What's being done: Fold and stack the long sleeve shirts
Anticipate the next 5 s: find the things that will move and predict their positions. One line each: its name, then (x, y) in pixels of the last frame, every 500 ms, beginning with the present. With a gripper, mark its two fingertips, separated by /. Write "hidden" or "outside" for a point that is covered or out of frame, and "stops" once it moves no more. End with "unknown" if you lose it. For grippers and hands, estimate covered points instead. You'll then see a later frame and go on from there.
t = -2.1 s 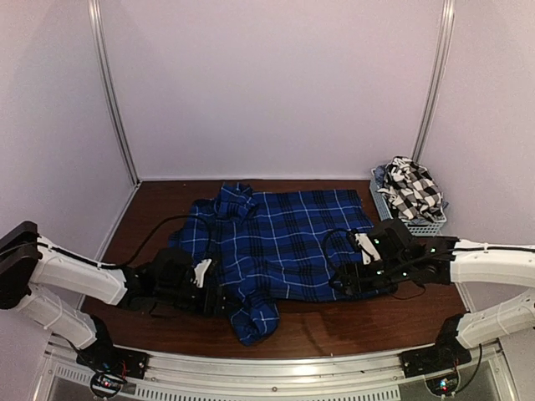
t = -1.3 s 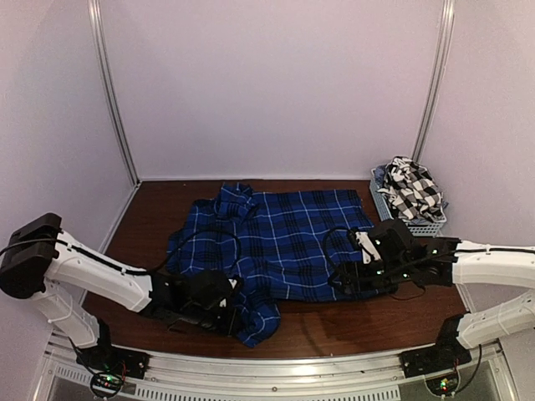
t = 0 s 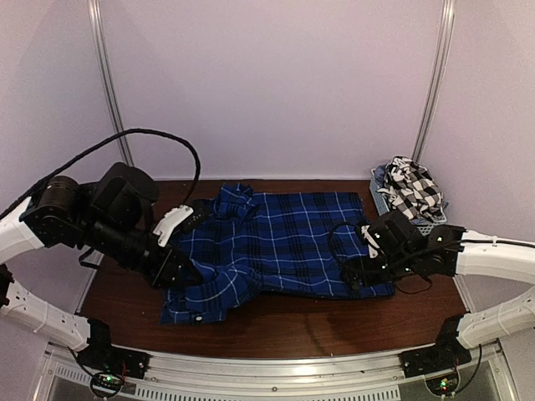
blue plaid long sleeve shirt: (270, 250) (269, 263) (271, 260) (274, 257) (275, 255) (275, 253) (275, 252) (275, 251) (275, 251) (272, 249) (271, 247)
left gripper: (200, 283)/(203, 280) (197, 322)/(201, 318) (200, 291)/(203, 287) (202, 255)/(205, 251) (204, 229)/(207, 226) (206, 224)/(209, 221) (208, 217)/(210, 215) (207, 214)/(210, 211) (204, 214)/(206, 211) (198, 213)/(201, 210) (196, 212)/(199, 209)
right gripper: (351, 289)/(341, 276) (353, 292)/(345, 278) (353, 290)/(345, 276) (352, 287)/(344, 273) (352, 286)/(343, 273) (347, 297)/(337, 285) (337, 321)/(327, 309) (342, 324)/(331, 315) (350, 320)/(344, 314) (351, 294)/(346, 289) (348, 274)/(343, 270)

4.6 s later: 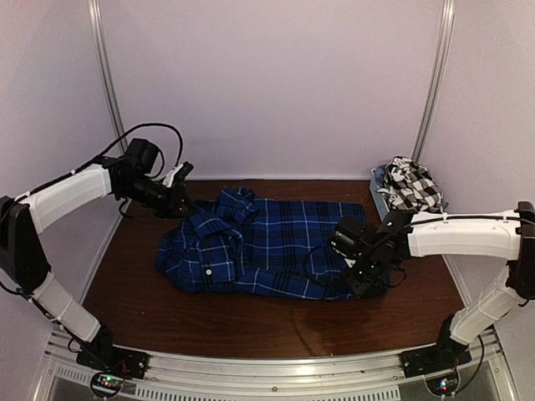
left gripper: (197, 213)/(200, 210) (196, 212)/(198, 209) (195, 212)/(197, 208) (194, 213)/(197, 210) (194, 214)/(196, 211) (192, 212)/(194, 209) (188, 210)/(190, 206) (192, 215)/(194, 212) (195, 214)/(201, 207) (193, 207)/(199, 200) (203, 226)/(211, 217)
right gripper: (351, 291)/(346, 286) (347, 271)/(342, 267) (348, 258)/(343, 255) (359, 259)/(354, 256) (370, 260)/(365, 256) (374, 255)/(369, 252) (374, 245)/(370, 242) (370, 251)/(366, 247) (350, 246)/(342, 238) (335, 250)/(326, 239) (333, 257)/(324, 247)

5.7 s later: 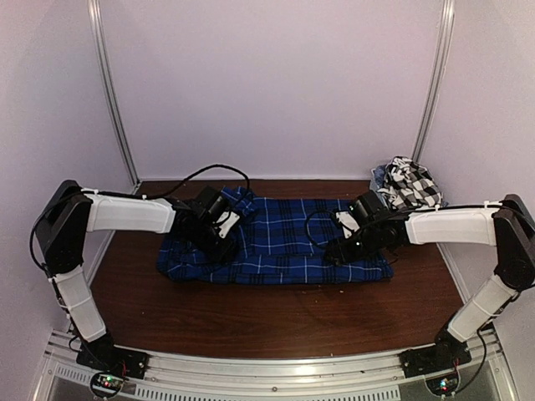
left gripper: (224, 263)/(237, 252) (222, 262)/(235, 250) (225, 262)/(237, 252) (227, 250)/(234, 244) (203, 194)/(206, 190) (200, 148)/(201, 144) (209, 132)/(210, 129) (229, 157)/(230, 153) (256, 192)/(259, 188) (235, 213)/(243, 204) (224, 253)/(235, 244)

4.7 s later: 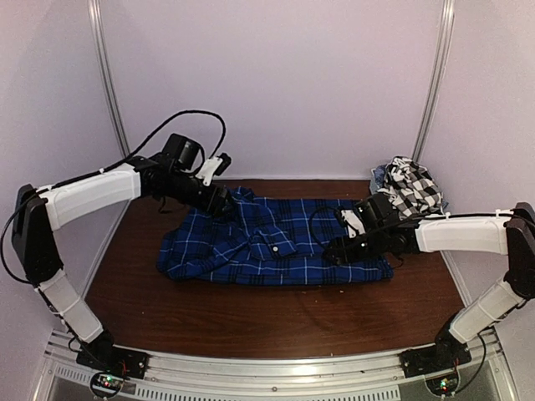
left gripper: (228, 220)/(237, 210) (222, 270)/(233, 262) (218, 271)/(231, 260) (203, 267)/(214, 257) (185, 256)/(194, 248) (177, 257)/(184, 249) (176, 276)/(182, 267) (172, 278)/(177, 271) (170, 277)/(175, 270) (168, 278)/(173, 271) (194, 277)/(202, 265)
right gripper: (331, 264)/(322, 254) (328, 266)/(319, 256) (329, 276)/(320, 266) (331, 286)/(324, 277) (332, 285)/(325, 277) (332, 284)/(325, 277) (332, 284)/(325, 277) (337, 282)/(331, 275) (342, 279)/(337, 273) (345, 278)/(340, 272) (348, 277)/(343, 271)

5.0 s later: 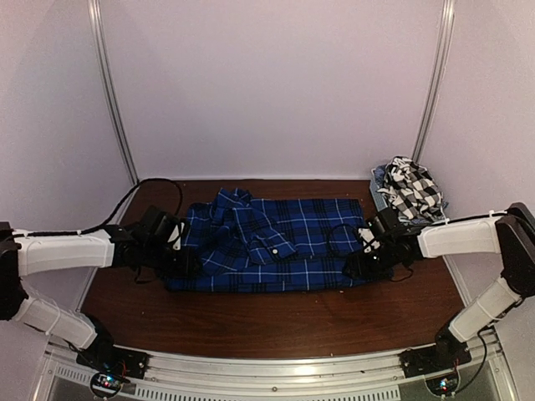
left gripper: (194, 277)/(202, 265) (190, 290)/(198, 279) (208, 271)/(215, 257) (241, 256)/(249, 243) (249, 260)/(257, 251) (253, 255)/(258, 250) (269, 230)/(271, 227) (282, 223)/(283, 220) (285, 227)/(287, 223) (284, 229)/(286, 226) (283, 233)/(284, 229)
right gripper: (348, 277)/(343, 271) (358, 269)/(352, 261) (366, 262)/(357, 252) (364, 263)/(356, 253) (364, 266)/(355, 256) (363, 268)/(355, 258) (350, 254)/(340, 242) (334, 244)/(322, 231) (322, 251)/(313, 234) (312, 258)/(304, 239) (300, 262)/(293, 241)

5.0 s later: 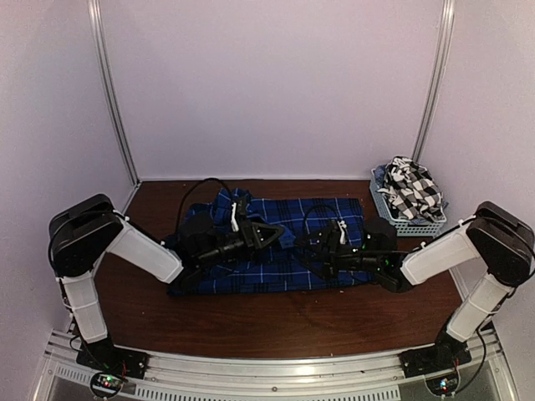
left gripper: (283, 232)/(284, 229) (282, 241)/(283, 238) (282, 247)/(283, 244) (284, 253)/(286, 249) (279, 267)/(283, 261) (261, 270)/(268, 258) (234, 262)/(243, 245) (222, 277)/(230, 262) (217, 288)/(225, 270) (218, 287)/(226, 270) (219, 277)/(228, 260)
right gripper: (300, 262)/(293, 241) (303, 258)/(296, 240) (307, 254)/(302, 245) (312, 252)/(309, 247) (328, 245)/(326, 241) (350, 243)/(348, 239) (368, 251)/(365, 247) (373, 253)/(370, 250) (370, 246)/(366, 243) (374, 247)/(368, 243) (380, 238)/(371, 231)

